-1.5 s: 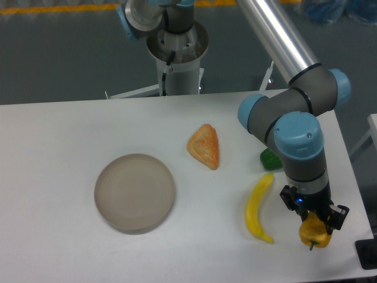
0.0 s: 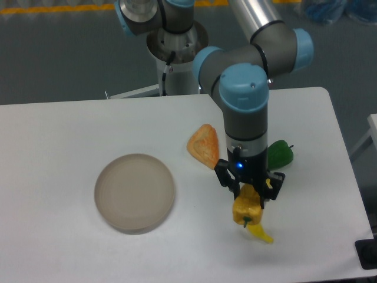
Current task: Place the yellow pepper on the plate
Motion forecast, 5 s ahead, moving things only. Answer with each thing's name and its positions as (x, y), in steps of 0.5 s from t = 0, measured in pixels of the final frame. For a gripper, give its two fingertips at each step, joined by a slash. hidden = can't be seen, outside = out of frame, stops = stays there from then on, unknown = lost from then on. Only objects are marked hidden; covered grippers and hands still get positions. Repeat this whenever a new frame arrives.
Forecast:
yellow pepper: (247, 205) (233, 200) (211, 201) (168, 192) (149, 186) (144, 187) (139, 189) stops
gripper: (259, 205)/(238, 199) (246, 201)/(224, 196) (222, 201)/(201, 197) (173, 187)/(155, 183) (155, 183)/(138, 179) (149, 188)/(132, 183) (149, 189)/(131, 184) (155, 190)/(126, 180) (179, 185)/(148, 177) (242, 175)/(209, 166) (260, 173)/(227, 161)

